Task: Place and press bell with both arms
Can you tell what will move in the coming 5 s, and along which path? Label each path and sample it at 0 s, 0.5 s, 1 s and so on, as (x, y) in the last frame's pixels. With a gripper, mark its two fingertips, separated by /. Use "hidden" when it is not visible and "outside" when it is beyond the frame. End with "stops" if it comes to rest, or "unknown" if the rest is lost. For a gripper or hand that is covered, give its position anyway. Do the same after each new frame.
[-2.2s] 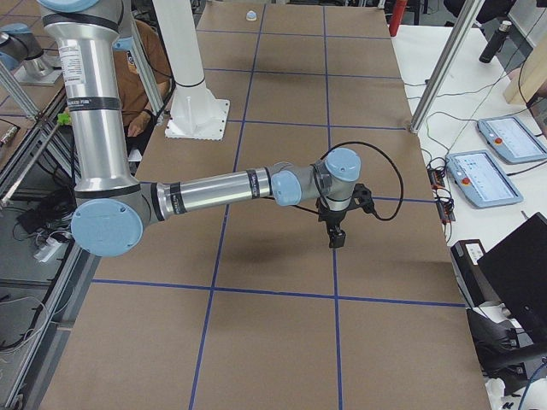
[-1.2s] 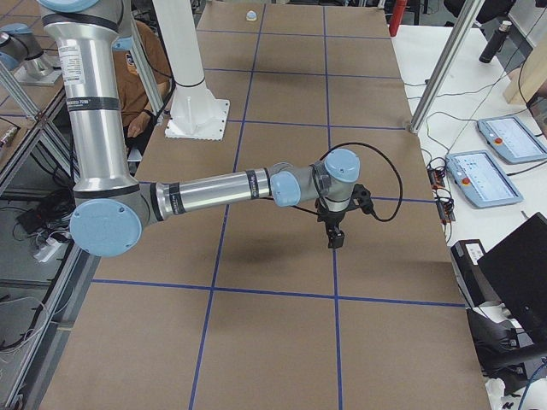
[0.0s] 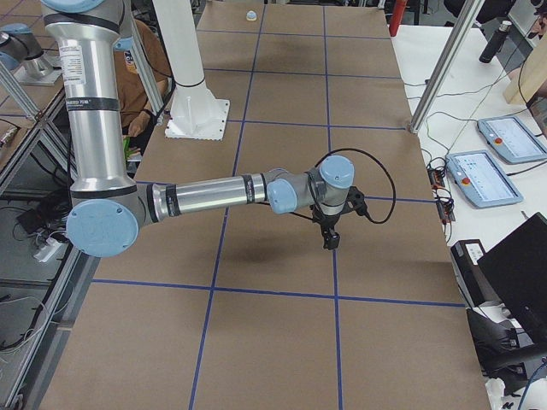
small blue and white bell: (251, 15) (251, 15) (251, 15) (251, 15) (251, 15) (251, 15) (251, 15) (251, 15) (253, 16) (260, 17) (266, 19)
robot's left gripper: outside/(263, 5) (254, 4)/(251, 11) (249, 6)/(247, 13) (250, 9)/(247, 16) (250, 11)/(246, 18) (252, 14)/(248, 20) (251, 14)/(247, 20) (251, 15)/(246, 21) (250, 15)/(246, 21) (252, 18)/(249, 22) (267, 20)/(265, 24)
robot's right gripper: (316, 223)/(326, 247) (313, 219)/(324, 242) (311, 216)/(323, 239) (311, 214)/(322, 237) (310, 214)/(321, 236) (309, 213)/(321, 236) stops

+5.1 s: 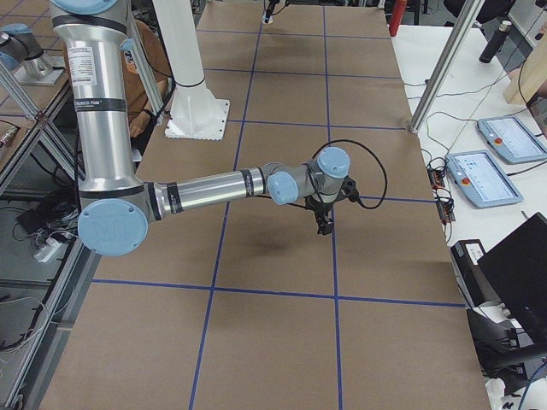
small blue and white bell: (267, 19) (288, 33) (301, 55) (301, 83) (300, 98) (299, 113) (298, 120) stops
robot's left gripper: (270, 20)/(268, 24) (293, 23)/(292, 28) (298, 53)/(299, 59) (300, 90)/(302, 97) (299, 113)/(301, 121) (297, 117)/(298, 125) (296, 119)/(297, 127) (296, 119)/(297, 127) (295, 121)/(296, 129) (295, 120)/(296, 129) (303, 113)/(304, 122)
robot's right gripper: (308, 210)/(319, 232) (308, 210)/(319, 232) (308, 211)/(319, 233) (308, 210)/(320, 232) (308, 210)/(320, 232) (307, 209)/(319, 231) (307, 209)/(319, 231) (307, 209)/(319, 231) (307, 209)/(319, 231) (308, 209)/(320, 230) (314, 198)/(325, 220)

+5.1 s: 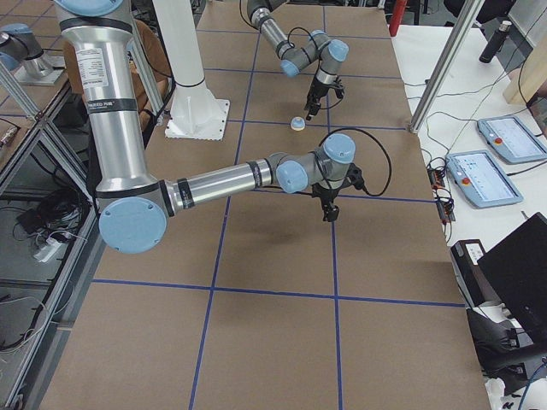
robot's left gripper: (304, 111)/(306, 120) (312, 89)/(314, 97) (310, 68)/(310, 74) (311, 61)/(312, 66) (311, 61)/(312, 66) (311, 60)/(312, 66) (312, 60)/(312, 66) (311, 56)/(312, 62) (313, 41)/(311, 46) (314, 16)/(310, 22) (314, 1)/(310, 8)
robot's right gripper: (315, 195)/(326, 216) (322, 152)/(327, 171) (311, 122)/(310, 129) (304, 112)/(304, 112) (297, 114)/(297, 114) (295, 118)/(295, 118) (296, 118)/(296, 118) (308, 124)/(308, 124) (324, 165)/(324, 165) (333, 198)/(333, 211) (335, 225)/(340, 251)

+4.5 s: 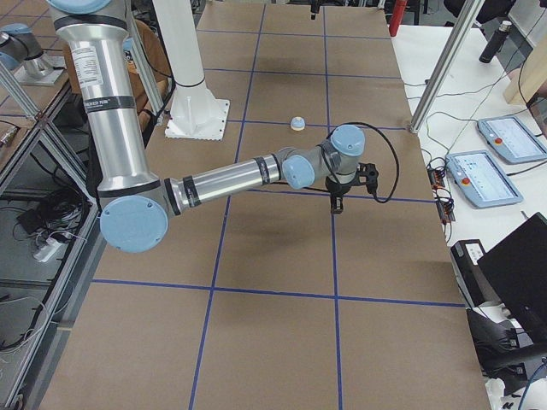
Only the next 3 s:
robot's left gripper: (314, 16)/(310, 22) (314, 1)/(310, 7) stops
robot's right gripper: (333, 199)/(334, 212) (335, 225)/(340, 252) (336, 247)/(342, 275) (344, 249)/(351, 278) (341, 242)/(348, 271) (327, 237)/(334, 266) (318, 239)/(325, 268)

